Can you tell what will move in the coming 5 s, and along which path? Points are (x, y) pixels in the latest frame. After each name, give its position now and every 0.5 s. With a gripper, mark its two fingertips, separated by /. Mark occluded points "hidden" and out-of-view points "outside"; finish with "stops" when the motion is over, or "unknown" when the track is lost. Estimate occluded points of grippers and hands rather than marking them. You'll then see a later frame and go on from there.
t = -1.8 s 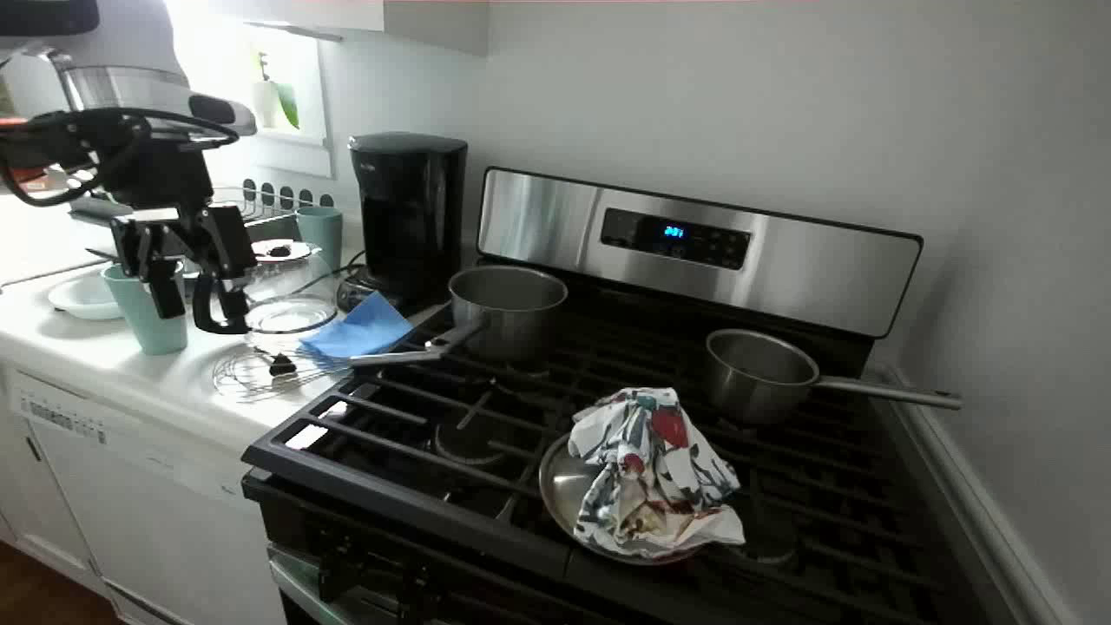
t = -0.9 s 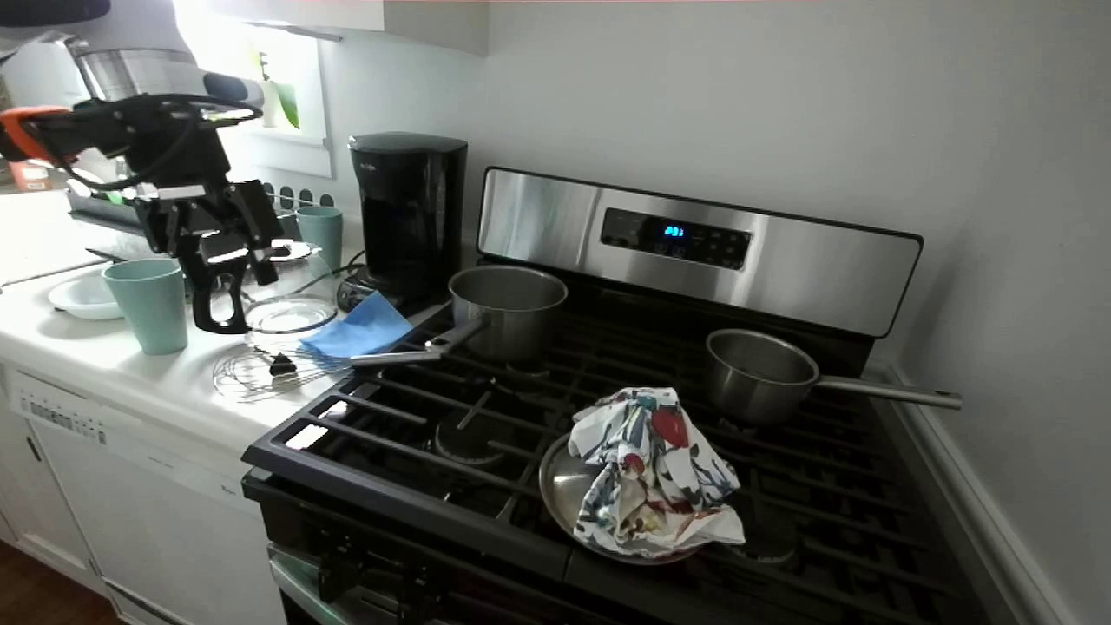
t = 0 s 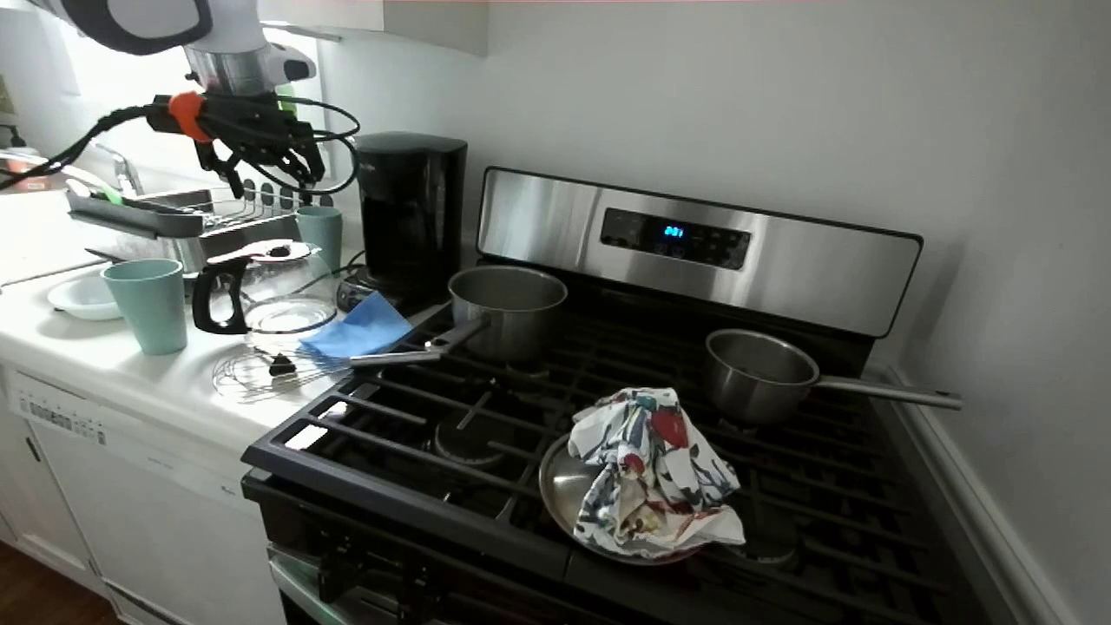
gripper: (308, 204)/(245, 198) (296, 208)/(231, 197) (291, 227)/(227, 213) (296, 240)/(233, 226) (303, 243)/(243, 229) (304, 245)/(245, 232) (307, 249)/(247, 236) (310, 248)/(251, 236) (312, 250)/(253, 239) (304, 259)/(246, 245) (298, 255)/(239, 235)

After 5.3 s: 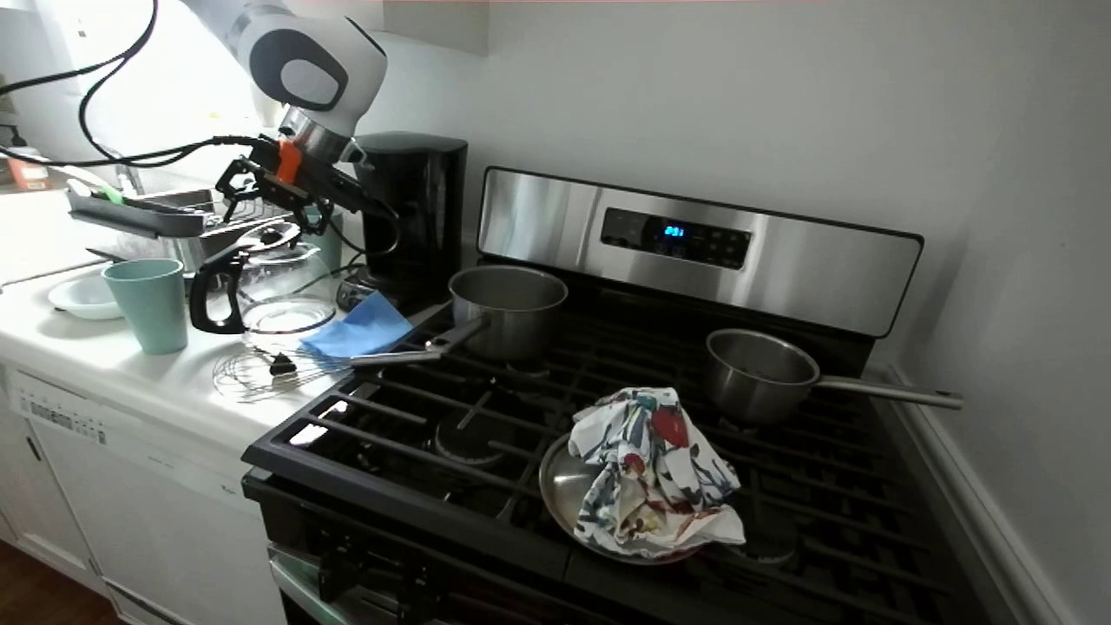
gripper: (289, 250)/(230, 225) (279, 235)/(220, 206) (256, 215)/(191, 182) (217, 210)/(146, 172) (199, 217)/(127, 176) (216, 221)/(148, 183) (220, 228)/(151, 189) (203, 233)/(132, 191) (193, 244)/(125, 197) (214, 239)/(153, 193) (231, 234)/(178, 189)

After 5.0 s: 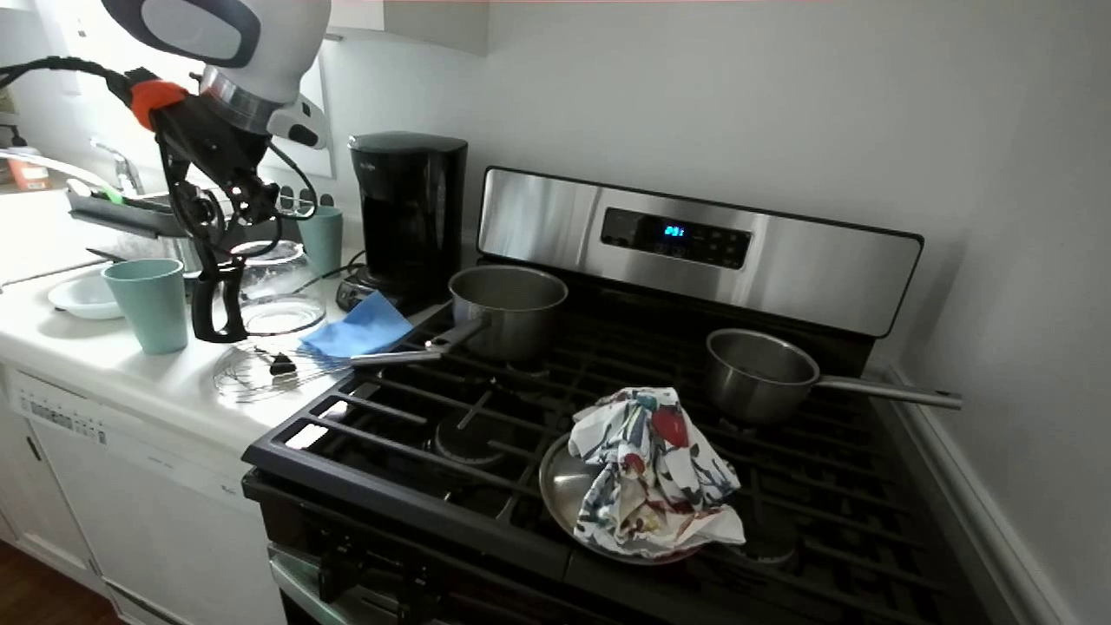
gripper: (231, 234)/(178, 189) (221, 239)/(168, 193) (229, 248)/(164, 209) (232, 247)/(163, 208) (233, 223)/(171, 177) (237, 221)/(175, 174) (228, 232)/(162, 185) (195, 252)/(124, 202) (157, 275)/(88, 222) (155, 301)/(97, 252) (160, 304)/(114, 255)

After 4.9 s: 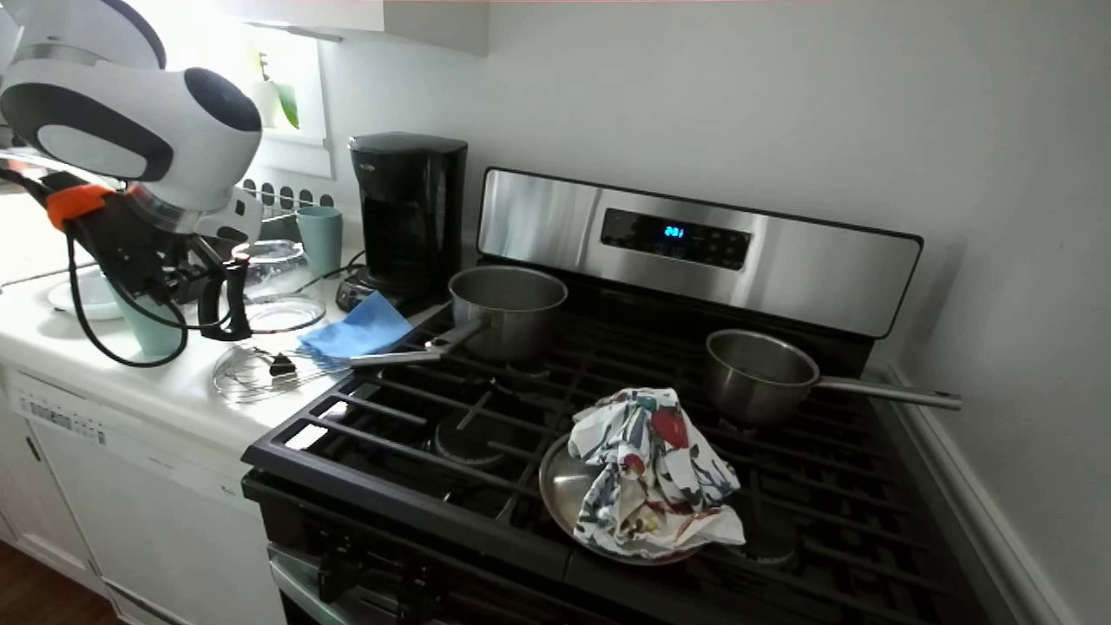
teal plastic cup: (149, 306) (149, 306) (149, 306) (143, 305) (138, 304) (122, 308) (100, 313) (105, 305) (132, 300) (165, 289) (205, 257)
gripper: (160, 305)/(111, 256) (168, 311)/(132, 261) (162, 315)/(141, 284) (166, 307)/(163, 302) (171, 311)/(170, 309) (153, 318)/(150, 316) (137, 317)/(134, 315) (139, 303)/(135, 302) (154, 308)/(151, 307) (196, 269)/(193, 269) (236, 230)/(234, 230)

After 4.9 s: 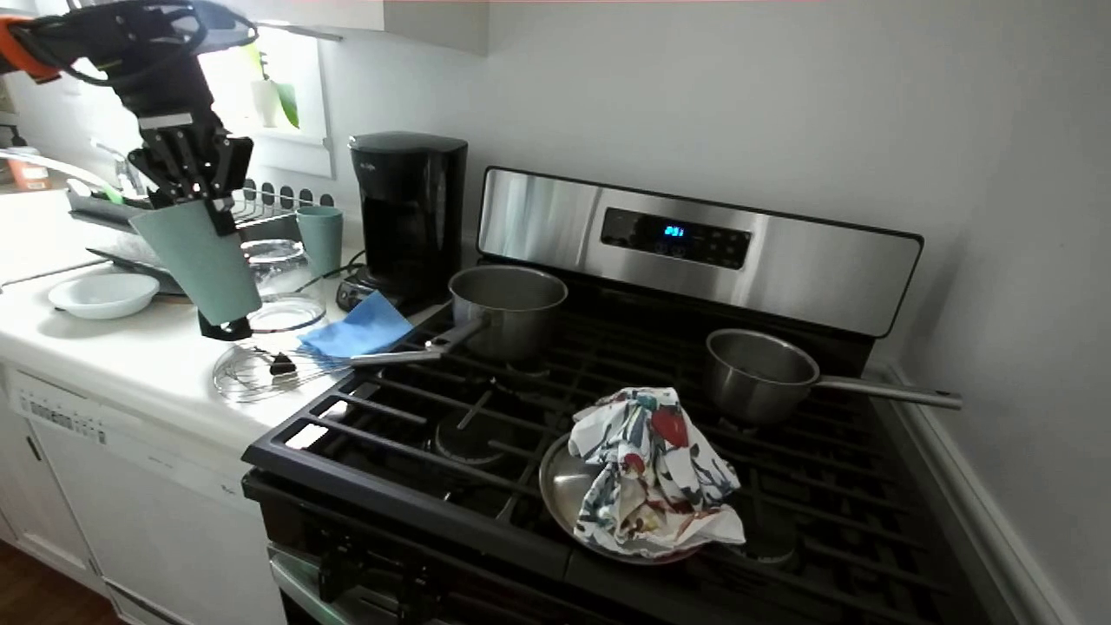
teal plastic cup: (201, 259) (214, 254) (264, 237) (299, 216) (308, 204) (297, 206) (298, 204) (307, 199) (307, 196) (309, 192) (312, 187)
gripper: (229, 236)/(226, 237) (240, 231)/(237, 232) (289, 213)/(287, 214) (318, 188)/(316, 190) (322, 178)/(321, 179) (312, 180)/(310, 181) (305, 179)/(304, 180) (310, 172)/(308, 173) (305, 171)/(304, 173) (306, 165)/(305, 167) (307, 158)/(306, 160)

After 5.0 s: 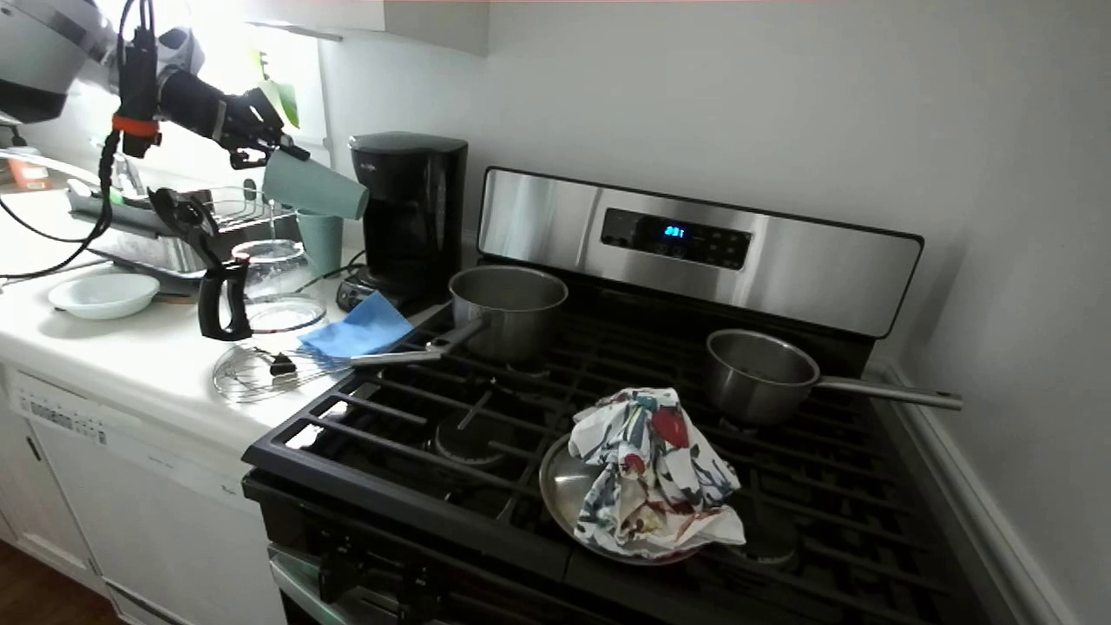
teal plastic cup: (312, 187) (309, 186) (316, 187) (315, 193) (310, 193) (299, 179) (259, 150) (204, 134) (148, 147) (114, 172) (91, 203)
gripper: (307, 158)/(306, 160) (304, 157)/(303, 159) (311, 159)/(310, 161) (315, 168)/(314, 169) (324, 169)/(323, 170) (312, 162)/(311, 162) (278, 125)/(276, 125) (225, 118)/(223, 117) (177, 137)/(173, 136) (144, 162)/(141, 162) (129, 183)/(125, 183)

